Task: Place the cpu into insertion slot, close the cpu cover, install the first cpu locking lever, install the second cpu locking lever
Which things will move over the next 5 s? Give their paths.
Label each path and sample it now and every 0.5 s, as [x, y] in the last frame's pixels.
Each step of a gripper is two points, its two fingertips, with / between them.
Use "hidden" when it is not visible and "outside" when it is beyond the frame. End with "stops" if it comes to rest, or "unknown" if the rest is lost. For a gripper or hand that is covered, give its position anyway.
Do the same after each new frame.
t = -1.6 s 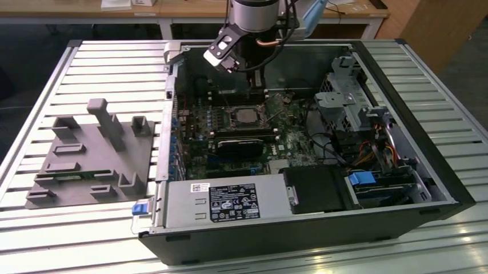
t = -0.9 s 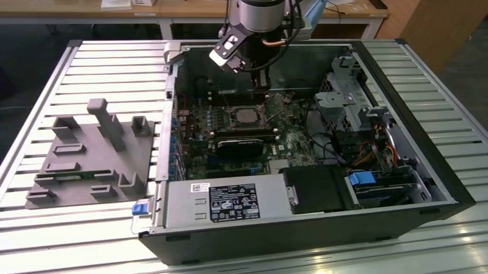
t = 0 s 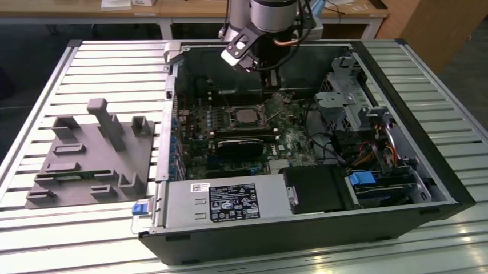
gripper: [266, 102]/[266, 102] [270, 102]/[270, 102] [274, 101]/[274, 101] [277, 101]/[277, 101] [281, 101]/[281, 100] [286, 100]/[285, 100] [289, 100]/[289, 100] [289, 101]/[289, 101] [289, 103]/[289, 102] stops

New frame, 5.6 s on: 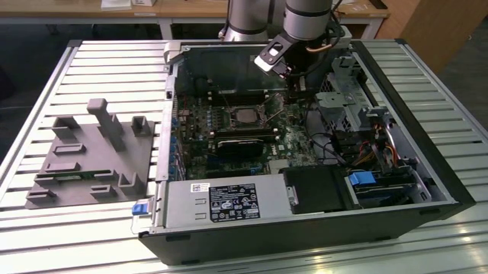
metal cpu locking lever: [273, 116] [272, 116] [270, 115] [267, 113] [264, 112] [261, 110] [258, 110] [256, 110] [255, 111] [253, 112] [251, 113]
gripper: [289, 106]/[289, 106] [288, 106]/[288, 106] [283, 107]/[283, 106] [283, 107]/[283, 106] [279, 107]/[279, 107] [272, 107]/[272, 107] [267, 107]/[267, 107] [266, 108]/[265, 107] [261, 108]/[261, 108] [257, 108]/[257, 108] [252, 109]/[252, 109]

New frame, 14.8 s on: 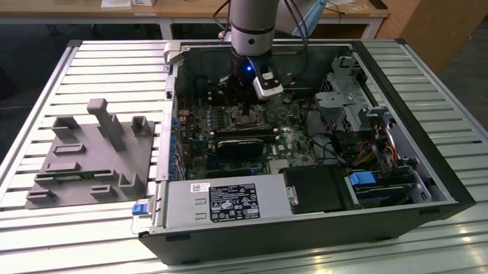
gripper: [247, 116]/[246, 116] [247, 116]/[246, 116] [248, 116]/[248, 116] [248, 116]/[248, 116] [246, 116]/[245, 116] [241, 117]/[241, 117] [238, 118]/[238, 118] stops

